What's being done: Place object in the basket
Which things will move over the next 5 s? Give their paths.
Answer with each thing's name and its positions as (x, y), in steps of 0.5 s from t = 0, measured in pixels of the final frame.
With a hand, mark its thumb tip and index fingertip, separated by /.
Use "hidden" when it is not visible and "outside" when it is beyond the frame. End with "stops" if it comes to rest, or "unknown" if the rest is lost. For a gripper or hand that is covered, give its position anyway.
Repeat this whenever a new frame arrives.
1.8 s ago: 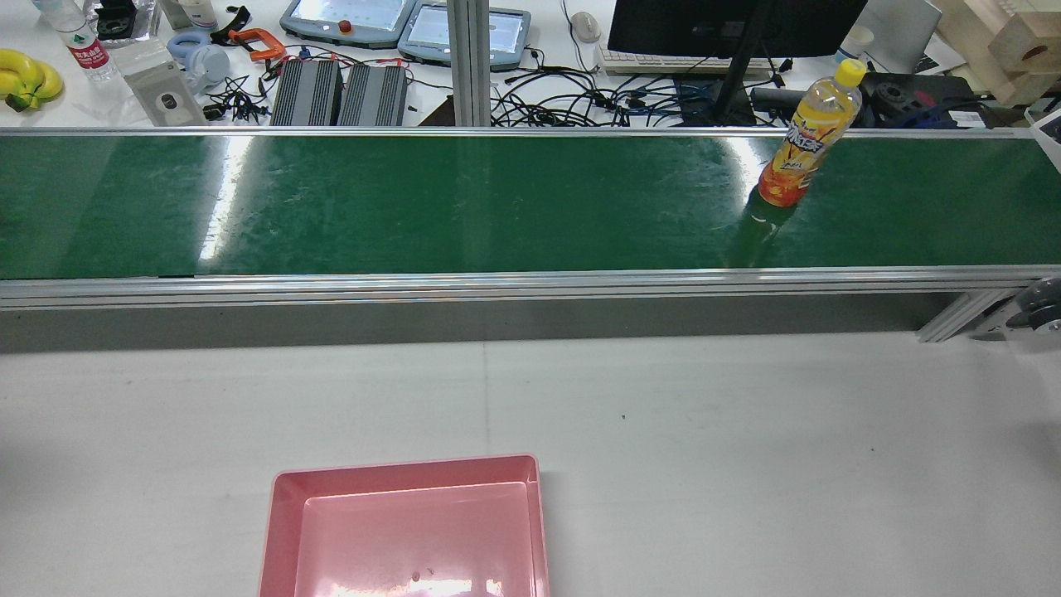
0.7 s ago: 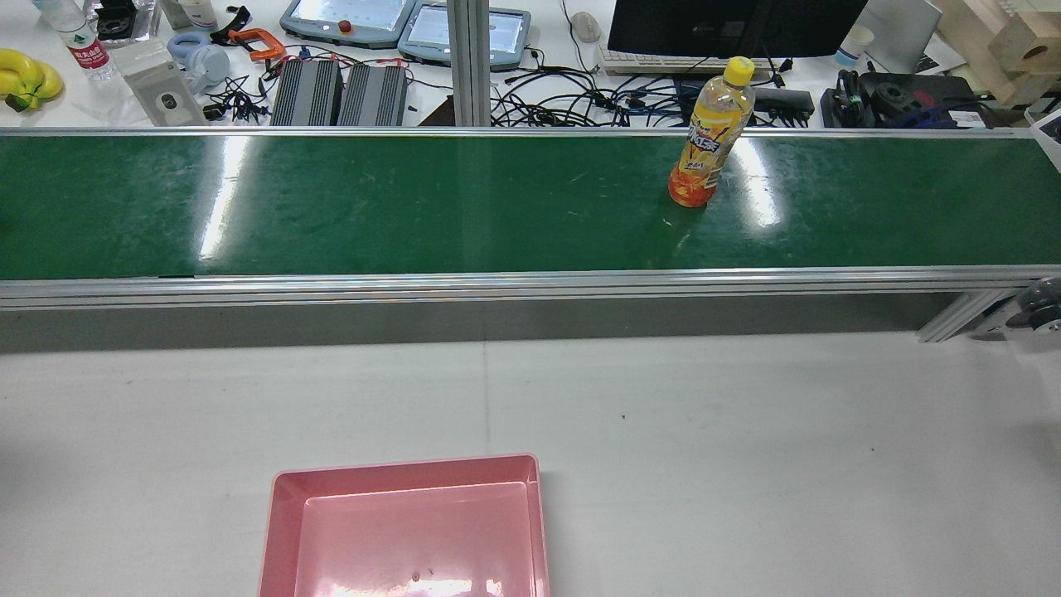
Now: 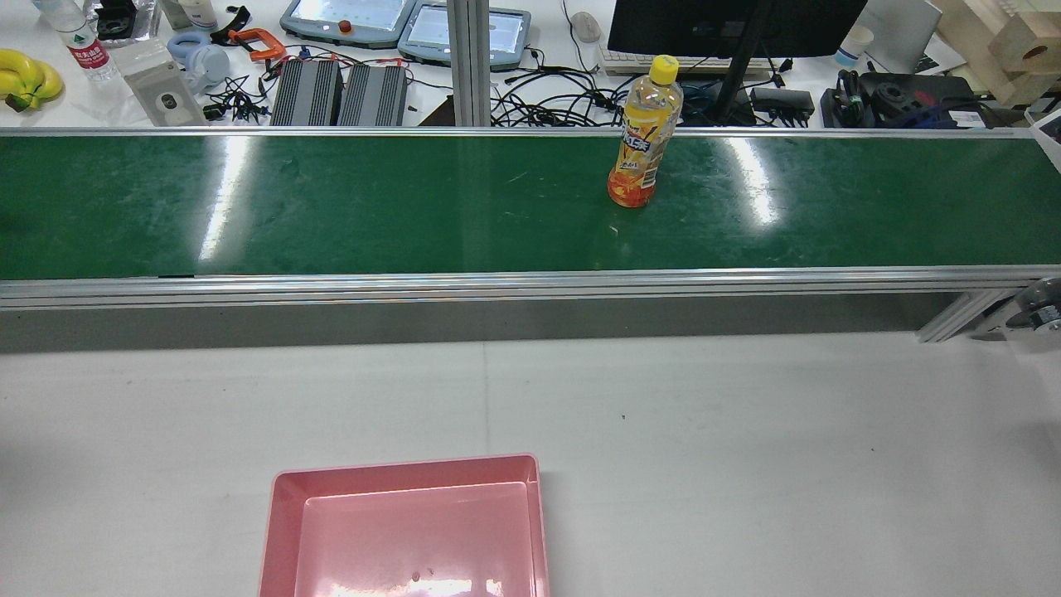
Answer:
orange drink bottle with yellow cap: (645, 133) (593, 133) (542, 132) (490, 131) (437, 131) (385, 130) (333, 130) (282, 129) (228, 129) (175, 129) (119, 129)
robot's left hand: outside outside outside outside outside outside outside outside (6, 88) (38, 107) (48, 107)

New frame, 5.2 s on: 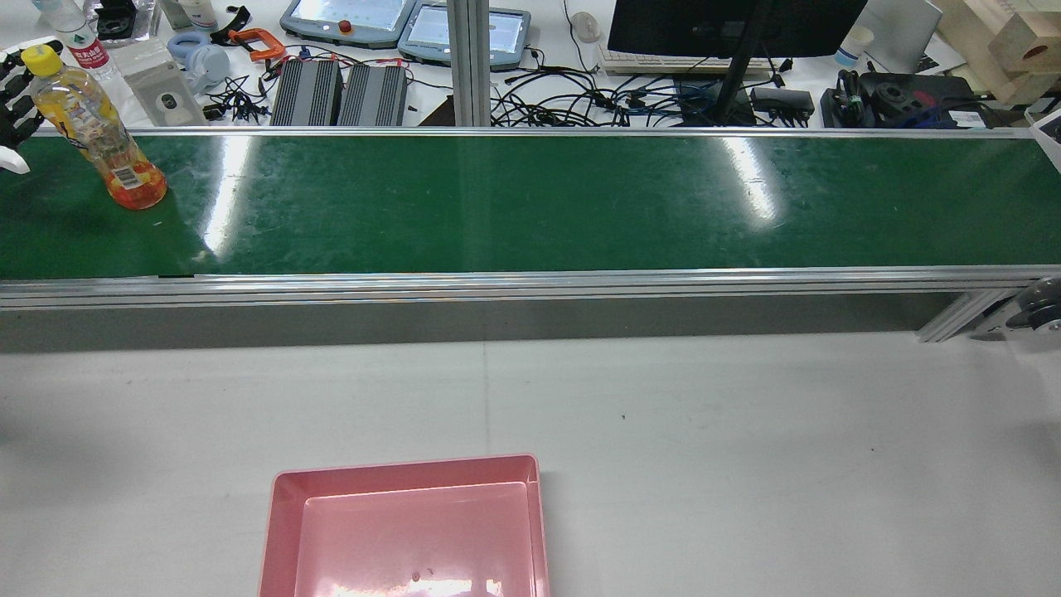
orange drink bottle with yellow cap: (95, 129) (39, 133) (0, 142) (8, 133) (63, 129) (151, 228) (213, 357) (285, 484) (329, 538) (356, 568) (342, 594)
white and black robot hand: (25, 169)/(58, 45) (47, 166)/(74, 54) (0, 124)/(7, 68) outside (75, 108)/(85, 64) (168, 235)/(184, 186) (230, 390)/(254, 333) (297, 543)/(332, 484) (286, 593)/(380, 546) (298, 595)/(492, 477) (291, 595)/(484, 457)

